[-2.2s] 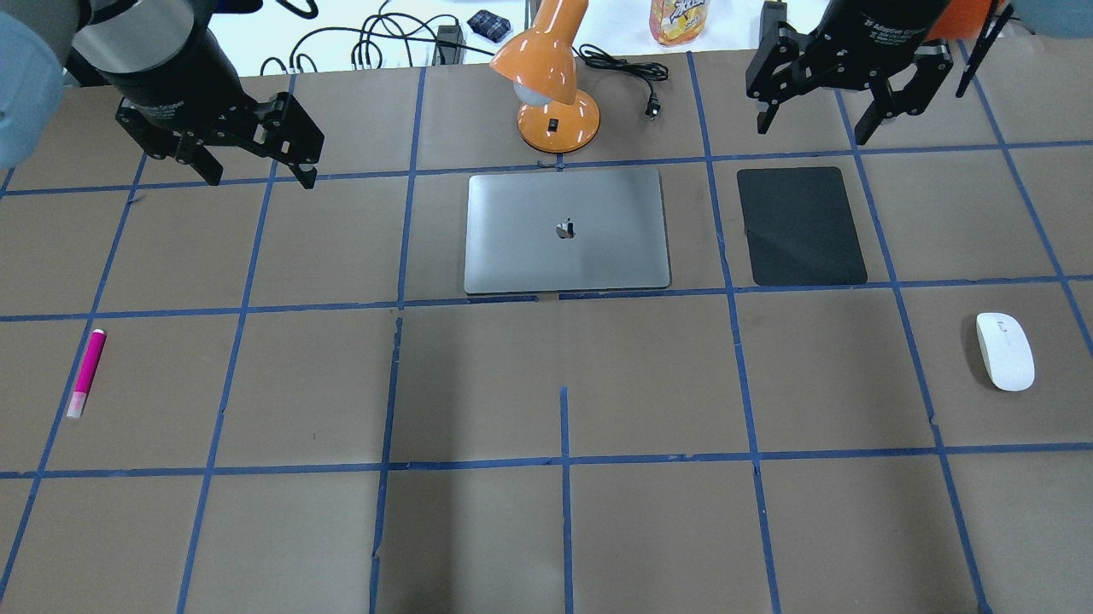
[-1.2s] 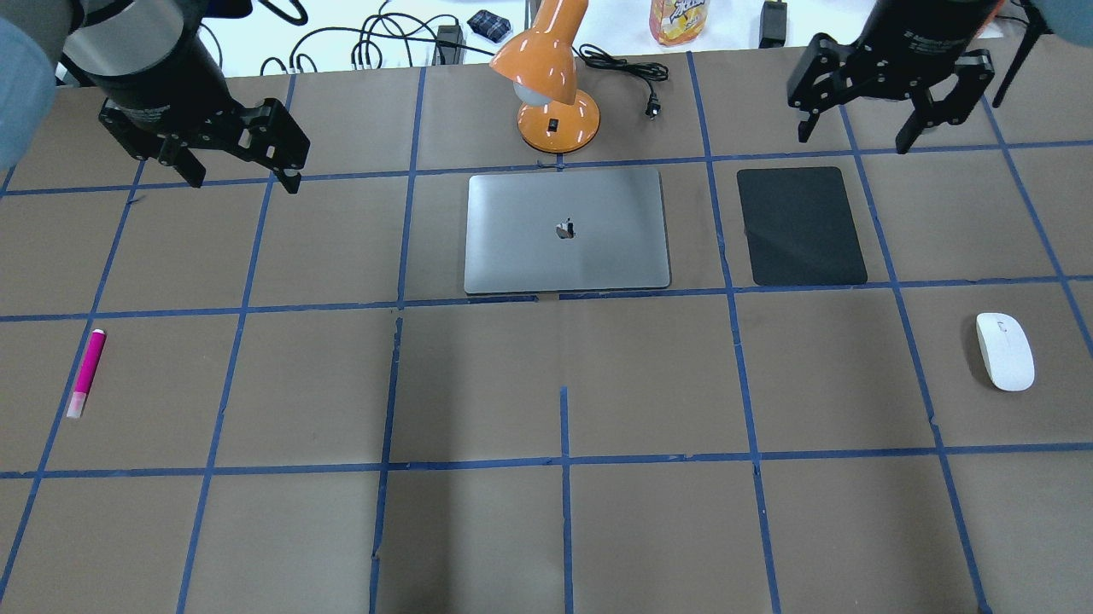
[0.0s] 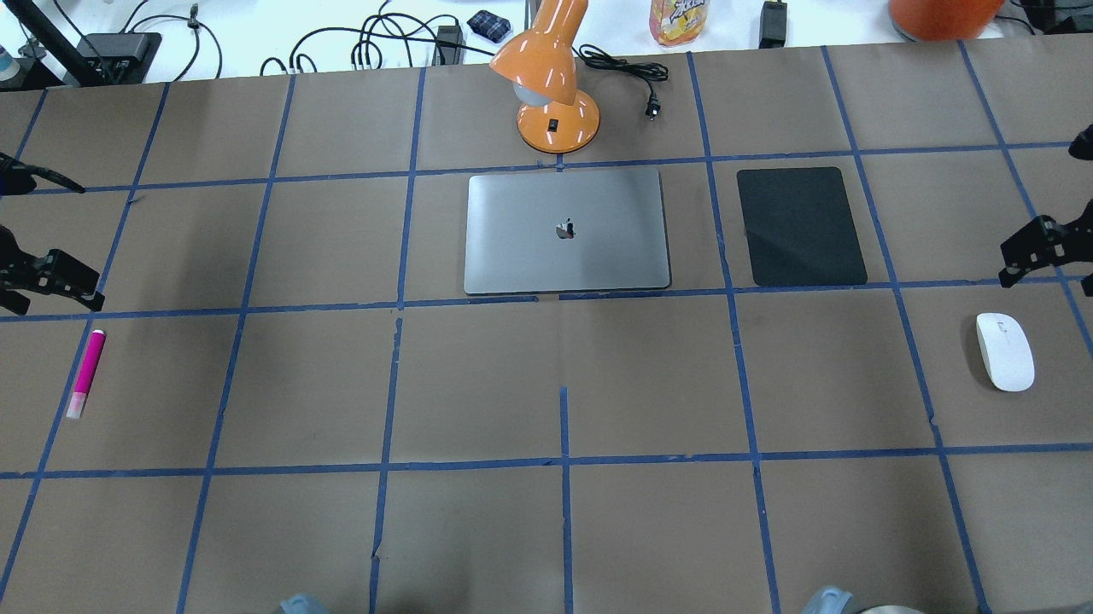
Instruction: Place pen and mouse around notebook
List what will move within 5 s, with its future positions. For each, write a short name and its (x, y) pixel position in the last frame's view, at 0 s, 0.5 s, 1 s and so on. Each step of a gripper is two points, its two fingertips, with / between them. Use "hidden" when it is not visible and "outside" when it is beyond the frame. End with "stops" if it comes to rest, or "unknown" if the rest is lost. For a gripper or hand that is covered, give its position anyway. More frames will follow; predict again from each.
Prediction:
pink pen: (85, 373) (85, 373) (85, 373) (85, 373) (87, 369) (93, 361) (185, 350) (307, 342) (446, 339) (519, 344) (557, 343)
white computer mouse: (1004, 350) (1004, 350) (1004, 350) (1004, 350) (1011, 333) (1017, 302) (930, 243) (843, 204) (816, 210) (813, 219) (810, 225)
robot's left gripper: (27, 330)/(91, 330) (33, 360)/(90, 359) (53, 377)/(110, 368) (64, 378)/(109, 369) (81, 376)/(92, 374) (92, 363)/(103, 361) (163, 348)/(174, 342) (301, 347)/(313, 339) (457, 337)/(464, 327) (535, 353)/(539, 342) (556, 353)/(559, 343)
robot's right gripper: (996, 313)/(1068, 316) (983, 335)/(1049, 335) (976, 345)/(1040, 343) (976, 351)/(1037, 348) (984, 351)/(1027, 350) (993, 302)/(1038, 299) (912, 215)/(955, 210) (812, 197)/(852, 199) (792, 209)/(831, 210) (791, 221)/(829, 221) (791, 223)/(831, 222)

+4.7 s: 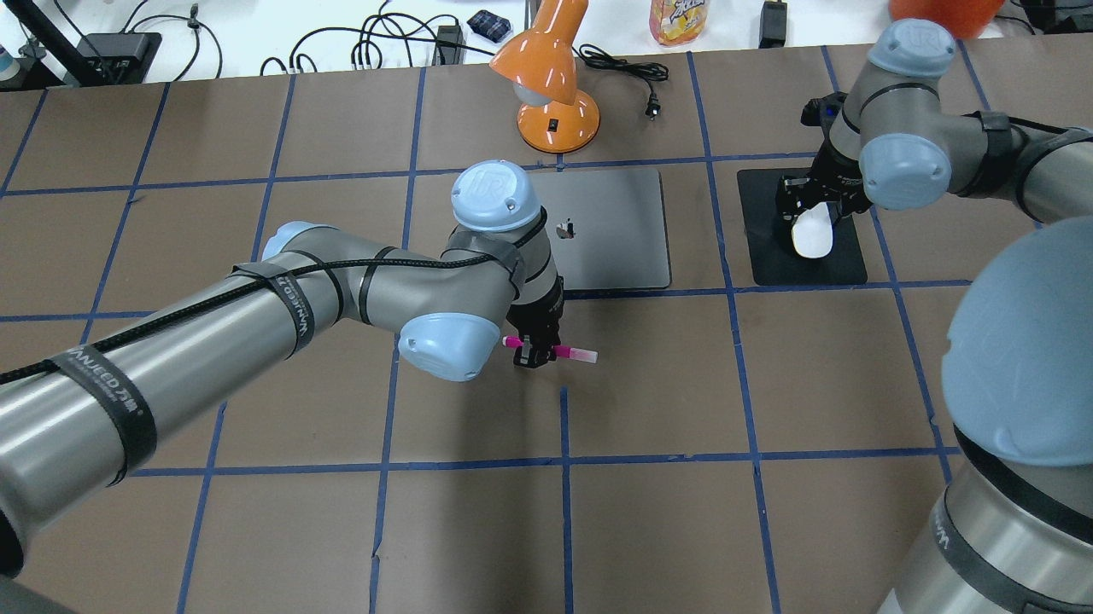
robot's left gripper: (549, 356)/(552, 345) (562, 347)/(564, 337) (571, 347)/(571, 338) (566, 364)/(567, 349) (545, 361)/(557, 307) (465, 323)/(503, 270) (346, 285)/(412, 244) (260, 248)/(345, 227) (219, 208)/(311, 204) (216, 203)/(307, 202) (211, 198)/(300, 191)
robot's right gripper: (790, 225)/(828, 225) (792, 215)/(844, 214) (799, 157)/(868, 157) (773, 109)/(857, 109) (791, 127)/(888, 127) (787, 144)/(885, 145) stops

